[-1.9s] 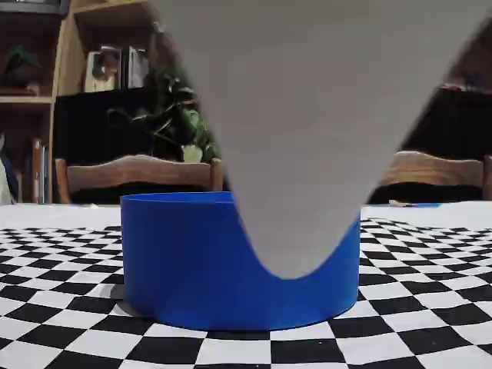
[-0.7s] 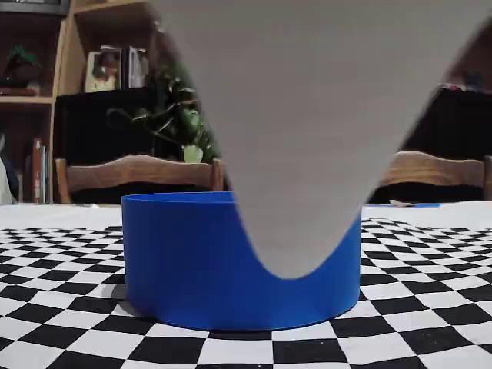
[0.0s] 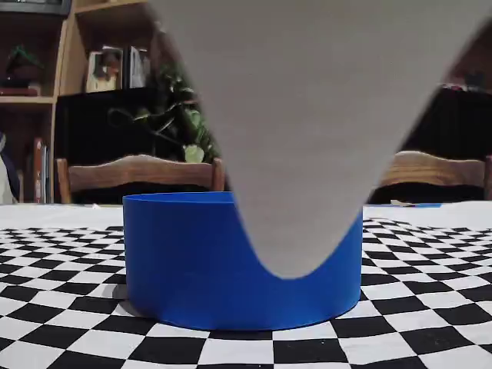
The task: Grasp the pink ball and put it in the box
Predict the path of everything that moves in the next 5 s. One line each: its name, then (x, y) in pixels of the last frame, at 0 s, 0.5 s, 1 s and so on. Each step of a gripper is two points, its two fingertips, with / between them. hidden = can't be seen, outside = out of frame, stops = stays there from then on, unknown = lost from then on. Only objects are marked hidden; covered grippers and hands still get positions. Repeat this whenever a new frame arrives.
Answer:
white robot gripper: (283, 265)/(290, 274) (283, 265)/(290, 274) (283, 265)/(290, 274) (283, 265)/(290, 274) (283, 265)/(290, 274) (283, 265)/(290, 274) (282, 236)/(288, 244) (281, 208)/(287, 214) outside outside outside

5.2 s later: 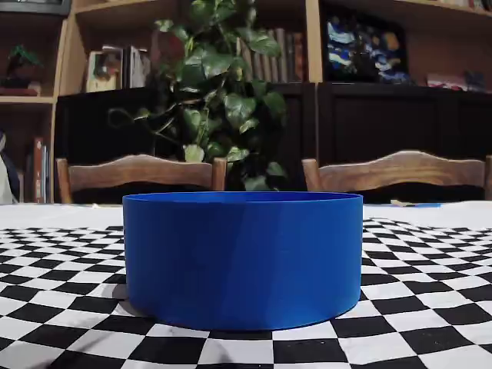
pink faceted ball: hidden hidden hidden (485, 261) (414, 262) (343, 263) (299, 264) (261, 265) (249, 265) (245, 265) (238, 265)
white robot gripper: outside outside outside outside outside outside outside outside outside (127, 74)/(307, 78) (130, 85)/(306, 91)

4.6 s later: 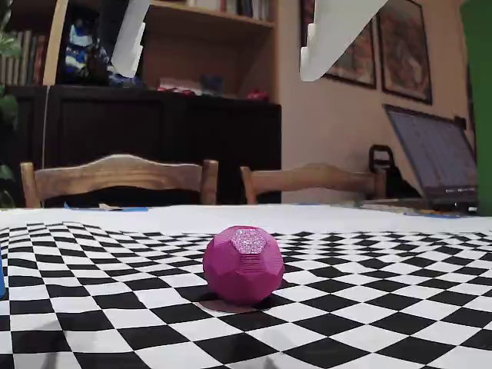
pink faceted ball: (244, 265) (236, 265) (230, 265) (226, 265) (222, 265) stops
white robot gripper: (127, 74)/(307, 78) (130, 88)/(306, 94) (134, 104)/(306, 111) (137, 127)/(305, 133) (141, 149)/(303, 156) (146, 168)/(302, 176) (150, 185)/(301, 194) (153, 204)/(301, 213) (156, 222)/(301, 232) (159, 237)/(300, 247) (162, 249)/(299, 258)

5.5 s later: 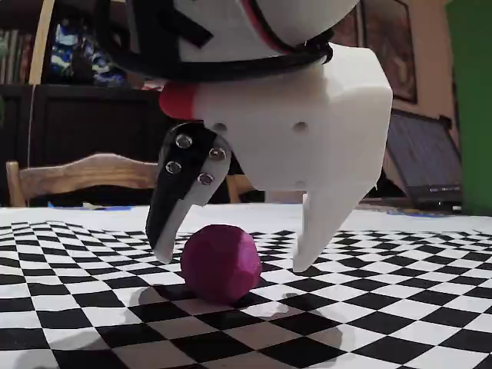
pink faceted ball: (221, 264) (221, 264) (222, 264) (226, 264) (233, 264) (242, 227) (251, 190) (258, 155) (258, 130) (258, 114) (258, 106)
white robot gripper: (165, 261)/(298, 269) (165, 269)/(298, 277) (166, 277)/(298, 285) (166, 280)/(298, 288) (166, 280)/(298, 288) (184, 247)/(298, 253) (202, 215)/(298, 218) (216, 184)/(298, 185) (216, 160)/(298, 160) (216, 145)/(298, 145) (216, 136)/(298, 136)

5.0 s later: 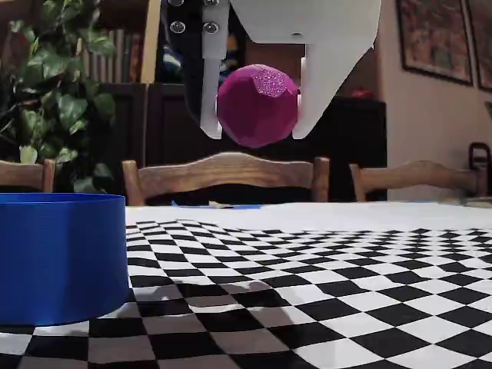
pink faceted ball: (258, 106) (256, 75) (255, 43) (255, 35) (256, 43) (257, 73) (257, 118) (258, 127) (258, 128) (258, 136) (258, 144)
white robot gripper: (216, 136)/(298, 136) (215, 105)/(295, 105) (213, 73)/(292, 74) (213, 65)/(293, 66) (214, 73)/(296, 74) (213, 104)/(298, 105) (213, 151)/(300, 151) (214, 159)/(299, 160) (216, 159)/(298, 159) (216, 166)/(298, 167) (211, 169)/(298, 171)

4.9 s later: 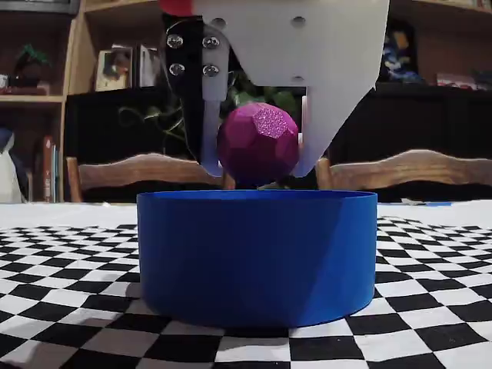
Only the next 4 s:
white robot gripper: (216, 175)/(298, 175) (190, 146)/(296, 156) (164, 117)/(294, 137) (184, 91)/(290, 109) (234, 66)/(285, 76) (275, 58)/(281, 62) (276, 116)/(282, 121) (277, 174)/(283, 180) (278, 220)/(284, 227)

